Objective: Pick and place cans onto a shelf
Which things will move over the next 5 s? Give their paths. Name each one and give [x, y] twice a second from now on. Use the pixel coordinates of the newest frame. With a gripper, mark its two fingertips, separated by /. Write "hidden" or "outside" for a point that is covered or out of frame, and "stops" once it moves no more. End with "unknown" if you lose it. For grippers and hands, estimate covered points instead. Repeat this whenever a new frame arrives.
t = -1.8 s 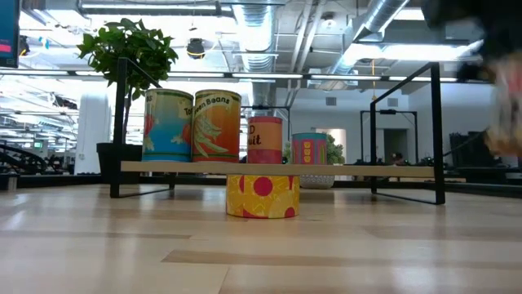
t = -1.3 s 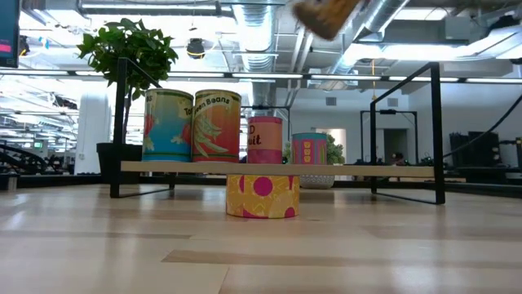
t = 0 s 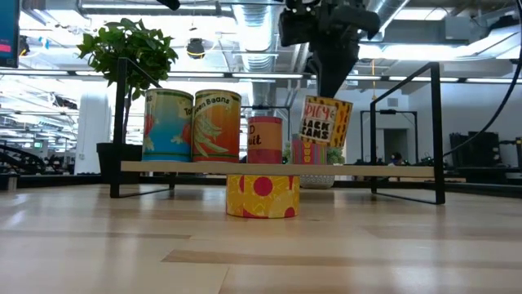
yellow spicy black beans can: [325, 122] [328, 134] [325, 140] [321, 141] stops
robot's left gripper: [181, 4]/[181, 4] [181, 4]/[181, 4] [183, 7]/[183, 7] [183, 8]/[183, 8] [182, 9]/[182, 9] [191, 4]/[191, 3] outside [268, 38]/[266, 27] [273, 104]/[267, 97] [267, 160]/[256, 164] [263, 189]/[257, 192]
robot's right gripper: [324, 107]/[323, 107] [326, 120]/[326, 120] [323, 122]/[322, 123] [319, 121]/[317, 124] [318, 115]/[317, 118] [316, 56]/[316, 56] outside outside [429, 18]/[430, 21] stops

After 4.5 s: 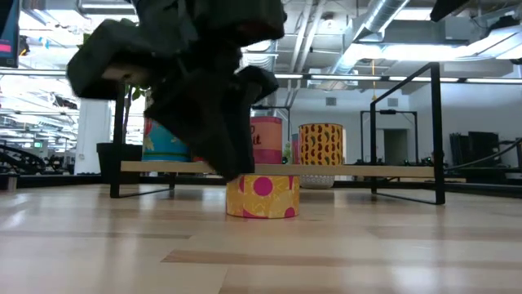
short yellow pineapple can: [263, 196] [270, 197] [309, 71] [366, 39] [373, 87] [381, 123] [384, 132] [383, 136] [377, 143] [370, 150] [370, 152]
robot's left gripper: [267, 160]/[256, 164] [263, 189]/[257, 192] [311, 53]/[311, 52] [372, 17]/[372, 17] [382, 75]/[382, 75] [391, 99]/[391, 99] [395, 108]/[395, 108] [396, 111]/[396, 111] [397, 114]/[398, 114] [393, 120]/[395, 118] [397, 82]/[399, 79]

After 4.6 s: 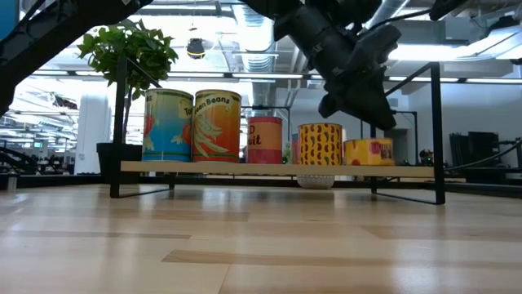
robot's left gripper: [394, 117]/[396, 116] [390, 86]/[392, 84] [346, 125]/[345, 125] [356, 127]/[356, 127] [368, 138]/[368, 138] [374, 135]/[373, 135] [352, 99]/[352, 99] outside outside outside outside
robot's right gripper: [429, 17]/[430, 20] [429, 16]/[430, 19] [429, 16]/[430, 20] [428, 16]/[430, 20] [429, 16]/[430, 20] [430, 17]/[431, 20] [429, 15]/[429, 19] [431, 15]/[429, 18] outside outside outside

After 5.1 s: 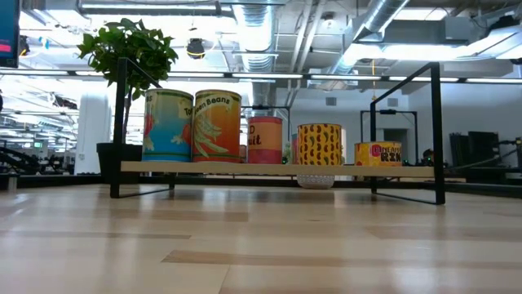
orange green beans can: [217, 127] [217, 127] [217, 127] [217, 127] [217, 127] [217, 127] [218, 126] [219, 126] [222, 126] [226, 126] [228, 126]
robot's left gripper: outside outside [157, 29]/[156, 28] [139, 44]/[139, 43] [139, 45]/[139, 44] [141, 46]/[141, 46] stops
robot's right gripper: outside outside outside [214, 45]/[218, 52] [213, 77]/[216, 80] [217, 84]/[220, 87] [228, 93]/[231, 96] [232, 95]/[235, 98] [232, 95]/[236, 97] [235, 86]/[238, 88] [232, 77]/[235, 79]

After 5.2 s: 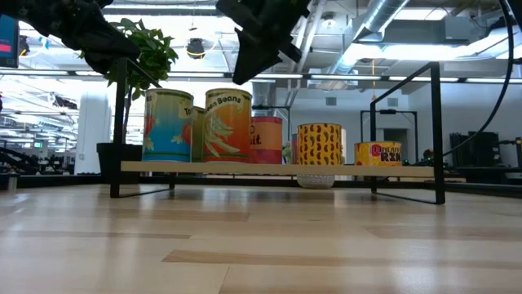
robot's right gripper: [235, 81]/[239, 82] [241, 95]/[244, 97] [243, 101]/[247, 102] [242, 104]/[246, 105] [240, 103]/[244, 104] [240, 103]/[244, 104] [244, 98]/[247, 99] [273, 72]/[276, 73] [287, 113]/[288, 114] [294, 121]/[295, 121] [287, 120]/[288, 120]

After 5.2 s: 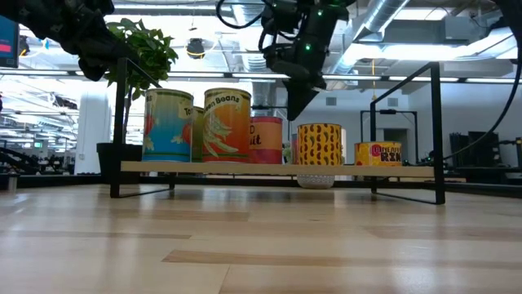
robot's left gripper: [142, 57]/[142, 57] [142, 58]/[142, 57] [142, 57]/[142, 56] [142, 57]/[142, 57] [142, 58]/[142, 57] [138, 65]/[138, 64] [138, 66]/[138, 65] [135, 71]/[135, 70] stops
robot's right gripper: [288, 120]/[290, 120] [275, 69]/[277, 70] outside outside outside [247, 2]/[248, 4] [283, 58]/[284, 59] [291, 89]/[291, 90] [303, 79]/[303, 80] [312, 101]/[313, 102] [305, 104]/[305, 105]

